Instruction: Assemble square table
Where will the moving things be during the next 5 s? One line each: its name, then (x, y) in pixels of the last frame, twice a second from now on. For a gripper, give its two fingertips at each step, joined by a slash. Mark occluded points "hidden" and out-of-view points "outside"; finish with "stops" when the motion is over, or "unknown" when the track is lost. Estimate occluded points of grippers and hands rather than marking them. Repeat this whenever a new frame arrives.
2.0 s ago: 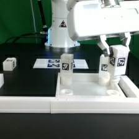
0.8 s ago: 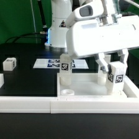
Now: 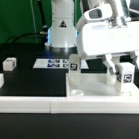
gripper: (119, 74)/(132, 72) (113, 75)/(137, 71) (113, 75)/(137, 71) (115, 70)/outside (117, 75)/outside (115, 75)/(138, 68) (115, 75)/outside (117, 75)/(138, 70) (119, 74)/(132, 72) (124, 74)/(137, 75) (128, 74)/(138, 76)

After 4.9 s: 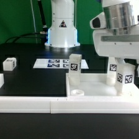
gripper: (128, 74)/(138, 76) (121, 72)/outside (120, 73)/outside (113, 78)/(135, 72) (120, 77)/outside (121, 75)/(132, 73) (119, 75)/(131, 74) (119, 75)/(132, 75) (122, 75)/(130, 76) (118, 74)/(138, 75) (113, 76)/outside

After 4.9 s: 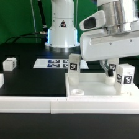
gripper: (113, 76)/outside (118, 80)/outside (120, 80)/(132, 78) (119, 79)/(130, 80) (123, 79)/(130, 82) (118, 78)/(137, 82) (113, 81)/outside (116, 80)/(134, 78) (119, 79)/(132, 80) (119, 78)/(127, 81) (123, 77)/(125, 82)

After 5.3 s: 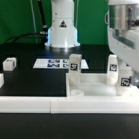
gripper: (124, 75)/(132, 83) (121, 75)/outside (109, 78)/(138, 79) (117, 79)/(130, 80) (119, 77)/(129, 81) (120, 77)/(124, 81) (125, 77)/(123, 81) (124, 77)/(122, 80) (124, 69)/(123, 75) (114, 56)/(114, 60) (114, 57)/(114, 61)

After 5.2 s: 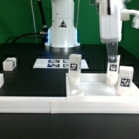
gripper: (114, 57)/(114, 61) (78, 50)/(84, 51) (71, 51)/(86, 51) (37, 49)/(56, 48) (24, 46)/(44, 47) (20, 50)/(39, 49) outside/(16, 50) outside/(16, 56) outside/(13, 62) outside/(16, 64) (4, 63)/(12, 63)

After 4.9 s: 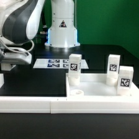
white table leg: (9, 64) (9, 64) (12, 51) (19, 43) (27, 43) (51, 47) (66, 51) (74, 62) (76, 68) (76, 72) (76, 75)
gripper: (2, 63)/(13, 64) (4, 63)/(11, 63) (4, 50)/(12, 51) (7, 46)/(16, 47) (23, 40)/(34, 42) (37, 45)/(48, 46) (63, 46)/(75, 47) (71, 55)/(83, 56) (72, 65)/(84, 66) (74, 67)/(86, 68) (72, 69)/(85, 71)

